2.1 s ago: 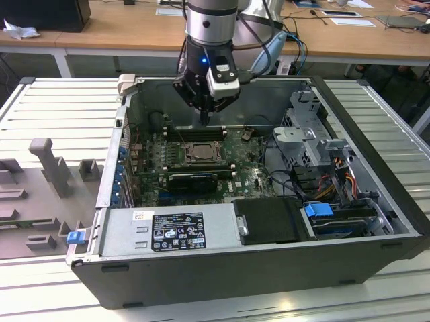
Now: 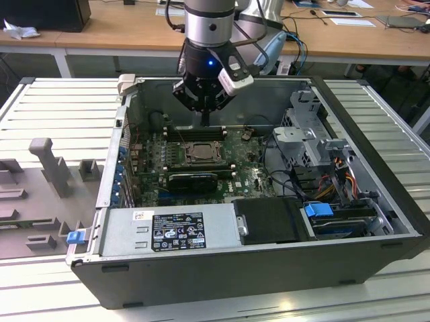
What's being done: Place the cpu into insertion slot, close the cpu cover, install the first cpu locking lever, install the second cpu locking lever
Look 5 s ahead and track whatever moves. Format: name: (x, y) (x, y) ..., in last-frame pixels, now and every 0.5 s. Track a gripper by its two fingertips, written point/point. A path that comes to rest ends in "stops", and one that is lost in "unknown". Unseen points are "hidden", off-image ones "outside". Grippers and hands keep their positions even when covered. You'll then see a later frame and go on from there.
gripper: (204, 126)/(204, 126) (191, 129)/(190, 129) (183, 130)/(183, 130) (175, 130)/(175, 130) (170, 131)/(169, 131) (167, 130)/(167, 130) (167, 128)/(167, 128) (170, 127)/(170, 127) (173, 127)/(172, 127) (174, 127)/(174, 127) (177, 127)/(177, 127)

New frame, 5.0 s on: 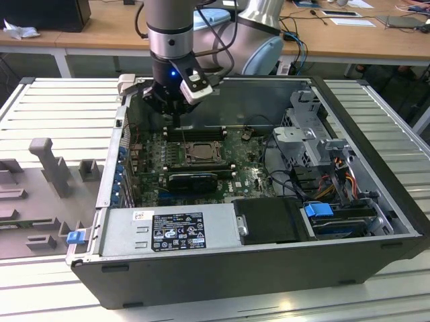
metal CPU locking lever: (184, 135) (186, 135) (190, 135) (198, 136) stops
gripper: (177, 127)/(177, 127) (181, 127)/(181, 127) (188, 127)/(188, 127) (191, 126)/(191, 126) (192, 127)/(192, 127) (193, 129)/(193, 129) (194, 130)/(194, 130) stops

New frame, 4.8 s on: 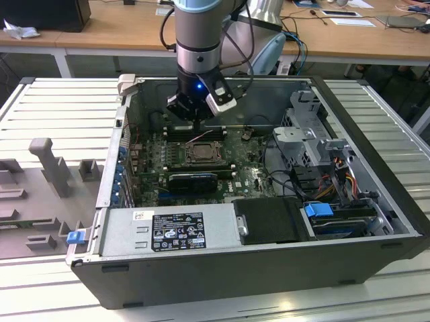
gripper: (196, 131)/(196, 131) (198, 132)/(198, 132) (201, 132)/(201, 132) (203, 133)/(203, 133) (207, 134)/(206, 134) (208, 136)/(208, 136) (209, 138)/(208, 138) (209, 140)/(209, 140) (209, 142)/(209, 142) (209, 144)/(209, 144) (209, 140)/(209, 140)

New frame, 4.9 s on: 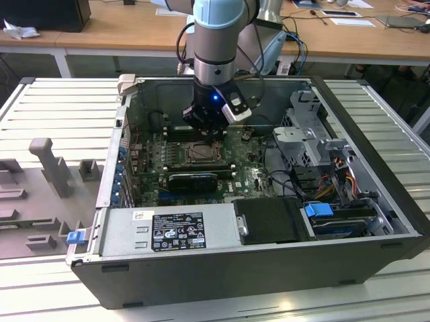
gripper: (209, 142)/(209, 142) (207, 137)/(207, 137) (204, 134)/(204, 134) (203, 132)/(203, 132) (204, 132)/(204, 133) (205, 132)/(205, 132) (207, 134)/(207, 134) (208, 136)/(207, 136) stops

